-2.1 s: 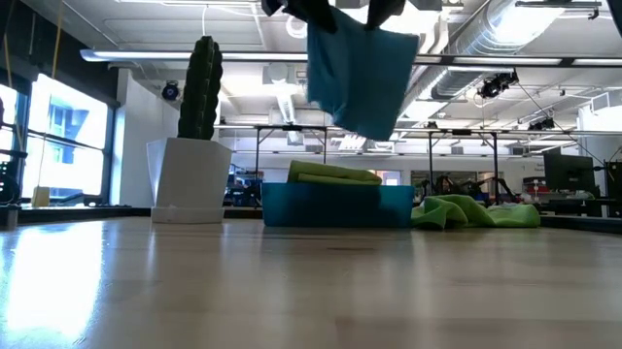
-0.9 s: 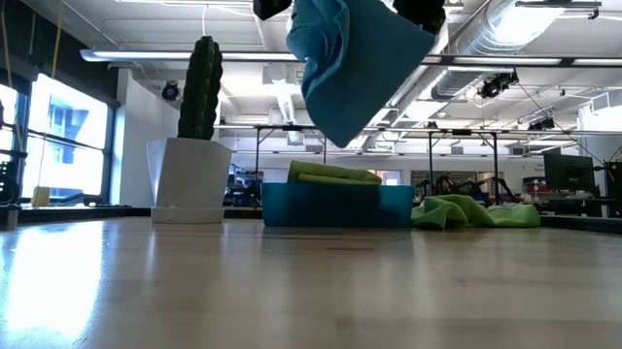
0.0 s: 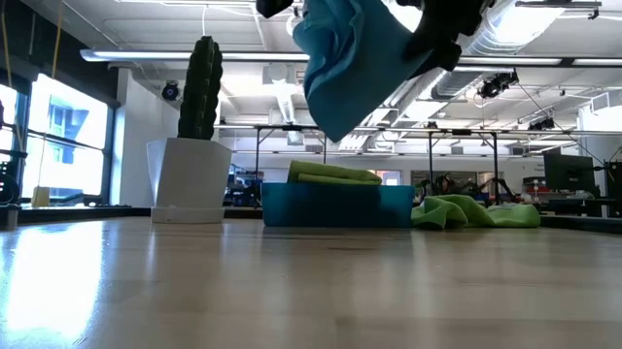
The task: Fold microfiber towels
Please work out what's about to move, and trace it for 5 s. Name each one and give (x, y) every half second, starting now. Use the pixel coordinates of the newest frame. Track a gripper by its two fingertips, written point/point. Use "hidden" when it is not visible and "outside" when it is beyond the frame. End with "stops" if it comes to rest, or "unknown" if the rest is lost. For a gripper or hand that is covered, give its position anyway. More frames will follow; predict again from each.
blue microfiber towel: (355, 56) (350, 78) (334, 103) (328, 126) (331, 137) (329, 145) (328, 158) (327, 164) stops
robot's left gripper: outside (315, 23)/(316, 22) (304, 71)/(304, 71) (299, 104)/(299, 104) (308, 111)/(308, 112) (309, 114)/(309, 115) (303, 141)/(302, 141) (298, 158)/(295, 159) (270, 150)/(263, 154) (286, 110)/(287, 112) (308, 50)/(317, 48)
robot's right gripper: (404, 63)/(403, 80) (398, 80)/(398, 80) (385, 90)/(385, 90) (375, 126)/(375, 126) (374, 142)/(374, 142) (367, 143)/(367, 143) (368, 162)/(368, 162) (382, 170)/(383, 171) (408, 150)/(409, 150) (455, 189)/(455, 189) (451, 209)/(449, 206)

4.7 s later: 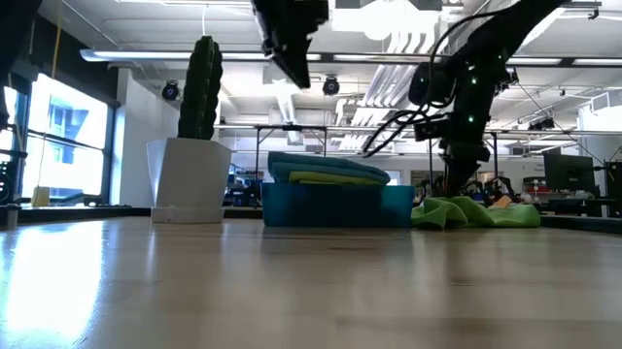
green microfiber towel: (472, 213) (472, 215) (476, 213) (518, 211) (527, 215) (527, 220) stops
robot's left gripper: (300, 86)/(304, 86) (311, 27)/(322, 23) (287, 19)/(295, 15) (267, 3)/outside outside outside outside (287, 35)/(295, 23) (291, 45)/(297, 33) (285, 42)/(289, 30) (276, 37)/(277, 24)
robot's right gripper: (448, 199)/(447, 196) (455, 212)/(455, 212) (444, 197)/(444, 197) (531, 156)/(531, 156) (594, 149)/(578, 162) outside outside/(609, 170) (609, 192)/(592, 196) (569, 206)/(559, 209) outside/(608, 226) outside

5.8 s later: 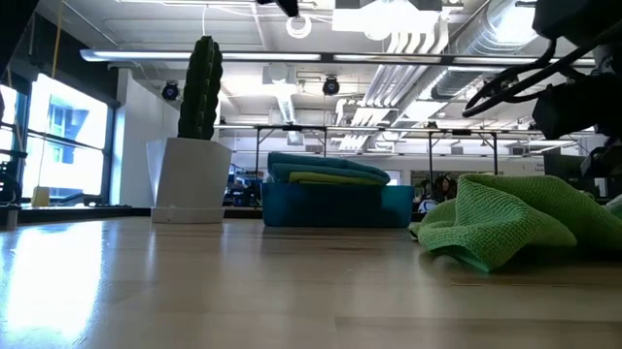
green microfiber towel: (530, 222) (537, 213) (547, 187) (549, 166) (543, 165) (534, 169) (530, 177) (535, 176) (528, 168) (484, 143) (450, 138)
robot's left gripper: (288, 11)/outside outside outside outside (597, 51)/(613, 9) (529, 82)/(525, 32) (464, 153)/(462, 121) (443, 156)/(441, 123) (439, 140)/(439, 137) (341, 75)/(341, 75) (296, 27)/(296, 27)
robot's right gripper: outside outside outside outside outside outside outside outside outside (596, 52)/(596, 52) (520, 60)/(520, 60)

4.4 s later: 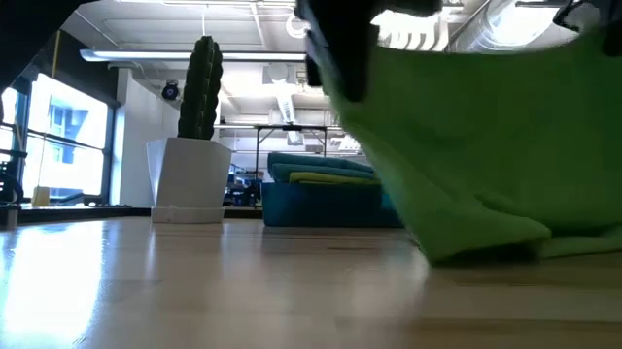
green microfiber towel: (491, 143) (457, 139) (423, 135) (389, 131) (370, 121) (361, 116) (356, 109) (342, 115) (328, 121) (350, 127) (371, 133)
robot's left gripper: (350, 93)/(350, 93) (290, 44)/(290, 44) (302, 2)/(302, 2) (301, 29)/(301, 29) (297, 13)/(297, 13) outside (284, 7)/(284, 7) outside outside (276, 5)/(276, 5) (272, 23)/(272, 23)
robot's right gripper: (611, 56)/(611, 56) (546, 58)/(546, 58) (459, 60)/(459, 60) (431, 36)/(431, 36) (429, 23)/(429, 23) outside (405, 5)/(405, 5) outside (400, 5)/(400, 5) (404, 14)/(404, 14) (478, 81)/(478, 81)

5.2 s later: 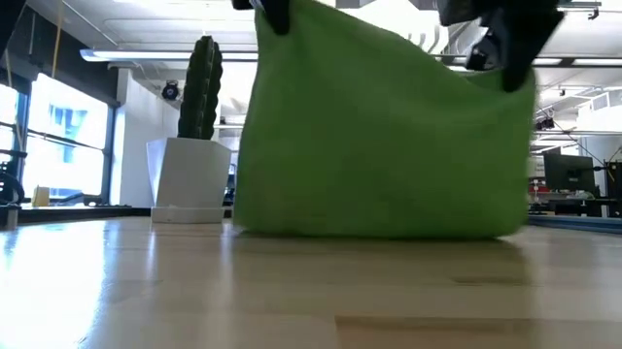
green microfiber towel: (379, 136) (392, 137) (377, 170) (357, 198) (345, 205) (337, 208) (328, 210) (324, 209) (318, 219) (326, 225) (326, 225)
robot's left gripper: (277, 31)/(277, 31) outside (248, 92)/(248, 92) (251, 138)/(251, 138) (239, 179)/(239, 179) (237, 192)/(237, 192) (233, 173)/(233, 173) (236, 166)/(236, 166) (230, 165)/(233, 173) (226, 170)/(226, 180) (218, 202)/(220, 210)
robot's right gripper: (508, 94)/(507, 94) (569, 67)/(569, 67) (484, 125)/(484, 125) (441, 171)/(441, 171) (426, 200)/(426, 200) (416, 201)/(416, 201) (408, 198)/(408, 198) (404, 198)/(404, 197) (403, 198)/(405, 198) (406, 197)/(407, 198) (443, 203)/(440, 204)

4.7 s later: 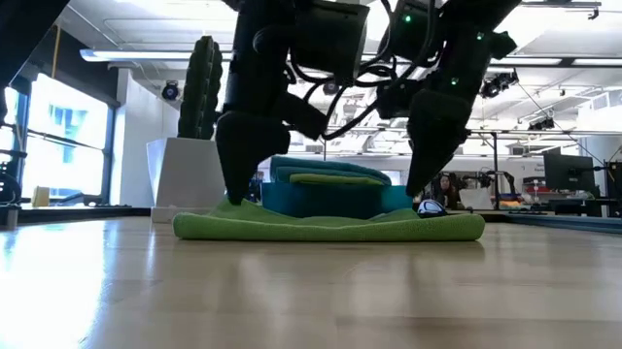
green microfiber towel: (326, 225) (326, 225) (326, 225) (326, 225) (333, 225) (349, 226) (365, 227) (365, 227) (365, 227) (372, 227) (412, 226)
robot's left gripper: (231, 190)/(231, 198) (219, 208)/(224, 216) (205, 224)/(214, 220) (271, 140)/(279, 121) (242, 156)/(233, 153) (229, 82)/(220, 71) (245, 51)/(237, 36) (241, 58)/(231, 43) (226, 62)/(214, 48) (206, 50)/(197, 35) (191, 7)/outside
robot's right gripper: (410, 196)/(411, 198) (459, 204)/(454, 204) (494, 184)/(485, 183) (467, 150)/(468, 163) (444, 205)/(454, 214) (472, 239)/(481, 238) (480, 194)/(493, 200) (476, 211)/(506, 218) (468, 235)/(492, 241) (483, 238)/(484, 238) (553, 222)/(554, 222)

